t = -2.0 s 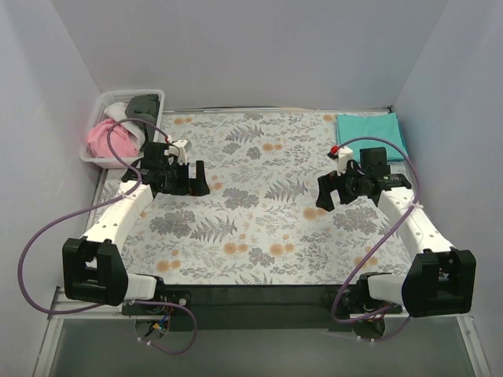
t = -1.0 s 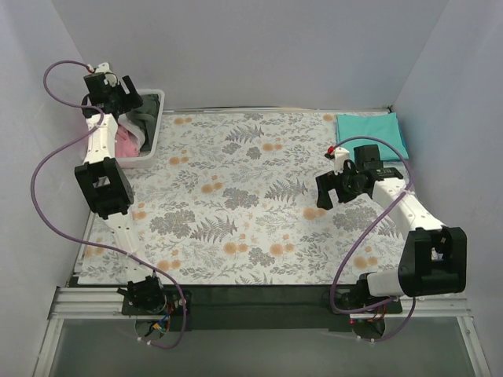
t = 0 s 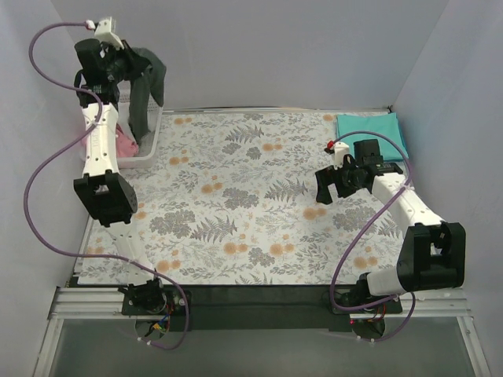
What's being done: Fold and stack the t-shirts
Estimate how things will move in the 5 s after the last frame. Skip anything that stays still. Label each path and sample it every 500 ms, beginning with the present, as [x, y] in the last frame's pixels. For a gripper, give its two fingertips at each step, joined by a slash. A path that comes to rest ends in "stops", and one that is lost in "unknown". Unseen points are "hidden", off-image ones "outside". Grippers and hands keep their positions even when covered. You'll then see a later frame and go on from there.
dark grey t-shirt: [145, 91] [219, 86] [230, 180] [233, 202] [234, 203] [246, 205] [281, 163] [248, 201] [246, 203] [251, 201] [284, 150]
robot's left gripper: [147, 61]/[149, 60] [176, 26]/[179, 27] [227, 169]/[231, 171] [216, 171]/[228, 181] [265, 202]/[266, 224] [280, 194]/[280, 197] [251, 142]/[253, 143] [205, 202]/[219, 206] [266, 170]/[277, 184] [281, 179]/[282, 181] [252, 133]/[254, 135]
robot's right gripper: [318, 199]/[340, 189] [320, 196]/[342, 186] [320, 196]/[342, 186] [305, 198]/[320, 189] [311, 196]/[323, 193] [324, 193]/[336, 192] [327, 182]/[341, 177] [320, 190]/[333, 185] [323, 186]/[333, 185] [330, 184]/[340, 183] [327, 171]/[337, 169]

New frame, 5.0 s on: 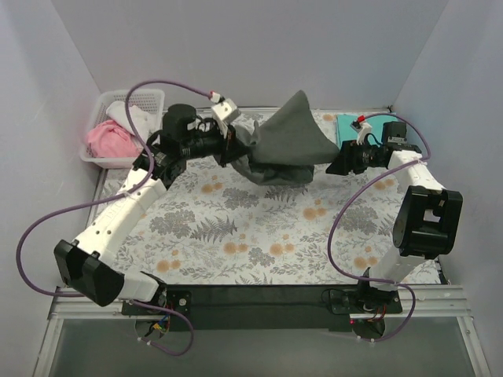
dark grey t-shirt: [286, 147] [263, 204] [263, 205] [261, 207] [262, 206] [262, 206] [263, 201] [268, 188] [277, 212] stops
robot's left gripper: [249, 148]/[251, 150] [230, 219]/[232, 220] [223, 226]/[224, 227] [213, 220]/[220, 223] [212, 214]/[223, 218] [217, 206]/[228, 208] [224, 201]/[225, 201] [212, 173]/[214, 173] [199, 220]/[201, 221] [192, 220]/[195, 223] [195, 214]/[201, 218]
robot's right gripper: [327, 170]/[336, 169] [302, 170]/[313, 163] [261, 173]/[271, 166] [254, 186]/[256, 185] [262, 177]/[263, 176] [271, 180]/[275, 177] [268, 179]/[274, 175] [284, 164]/[285, 163] [316, 233]/[316, 232] [335, 214]/[339, 205] [332, 220]/[337, 215]

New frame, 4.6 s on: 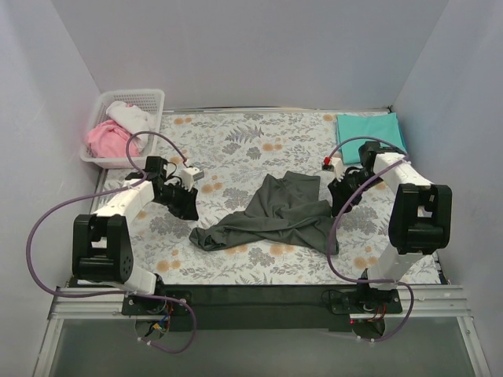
dark grey t-shirt: [276, 215] [277, 215] [278, 215] [279, 215] [276, 208] [271, 178] [265, 145] [259, 162] [253, 188] [248, 209] [248, 207]
robot's left gripper: [195, 216]/[199, 219] [195, 215]/[201, 220] [203, 220]/[208, 233] [208, 224]/[209, 239] [207, 234]/[207, 237] [174, 132]/[176, 134] [135, 86]/[139, 87] [73, 104]/[80, 106] [154, 125]/[157, 126] [184, 132]/[187, 132] [181, 147]/[194, 150]
robot's right gripper: [333, 215]/[337, 208] [330, 223]/[332, 219] [334, 212]/[335, 211] [334, 204]/[335, 204] [335, 204]/[336, 203] [362, 139]/[363, 138] [406, 87]/[409, 85] [449, 79]/[453, 78] [359, 127]/[361, 126] [322, 138]/[323, 137] [325, 144]/[333, 136]

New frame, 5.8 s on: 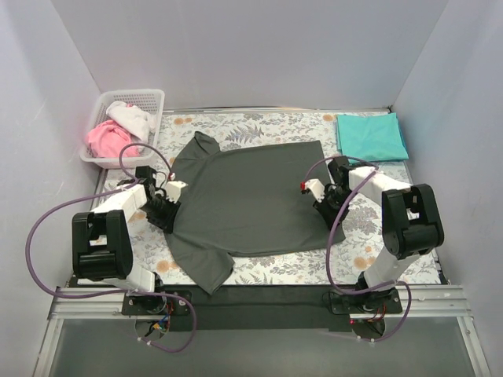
robot's left gripper: [167, 229]/[172, 232] [170, 144]/[183, 149] [186, 137]/[198, 137] [198, 132]/[207, 133] [190, 129]/[202, 129] [178, 140]/[190, 140] [181, 148]/[191, 148] [186, 150]/[190, 150] [187, 148]/[190, 148] [183, 146]/[185, 147] [181, 155]/[183, 155]
robot's right gripper: [329, 230]/[331, 228] [318, 162]/[324, 154] [318, 146]/[327, 140] [313, 143]/[322, 138] [315, 144]/[324, 139] [315, 148]/[322, 145] [316, 148]/[319, 146] [315, 148]/[316, 147] [319, 144]/[320, 143] [327, 137]/[328, 137] [329, 146]/[330, 146]

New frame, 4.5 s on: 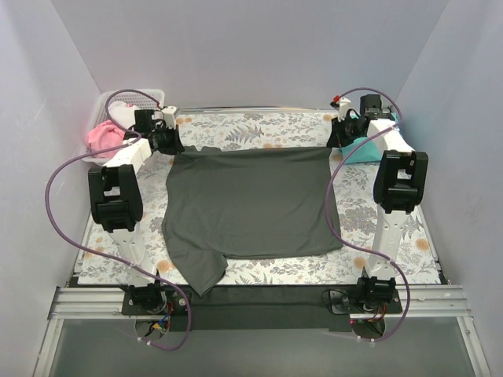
robot's left gripper: [182, 149]/[184, 149] [180, 161]/[183, 162] [182, 181]/[184, 182] [179, 165]/[187, 167] [182, 162]/[192, 163] [192, 167]/[194, 168] [193, 192]/[198, 195] [196, 186]/[206, 193] [214, 186]/[215, 187] [222, 196]/[230, 204] [220, 184]/[226, 189]
robot's right gripper: [328, 145]/[329, 144] [328, 152]/[329, 151] [327, 171]/[328, 170] [325, 167]/[329, 164] [322, 156]/[328, 152] [322, 159]/[328, 155] [322, 160]/[329, 156] [324, 164]/[330, 160] [321, 166]/[326, 163] stops

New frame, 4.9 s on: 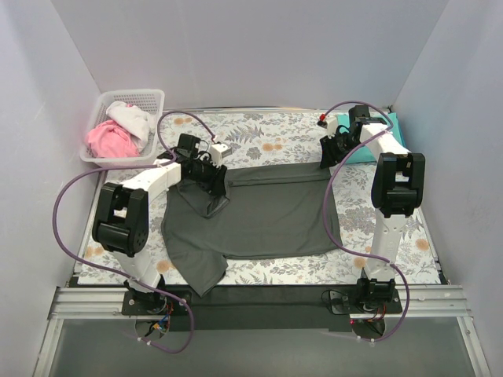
dark grey t-shirt: [247, 217] [247, 217] [247, 218] [245, 218] [245, 219] [243, 219] [243, 208] [244, 202] stops
robot's left gripper: [220, 188]/[226, 193] [226, 191]/[228, 192] [225, 202]/[229, 205] [200, 191]/[209, 195] [178, 167]/[189, 171] [176, 182]/[182, 184] [182, 156]/[188, 157] [190, 161]/[200, 165] [200, 169]/[210, 173] [212, 184]/[218, 187] [210, 182]/[217, 185]
robot's right gripper: [321, 167]/[325, 164] [321, 167]/[325, 164] [323, 168]/[326, 165] [329, 177]/[331, 175] [313, 157]/[317, 154] [309, 168]/[312, 165] [317, 163]/[321, 160] stops

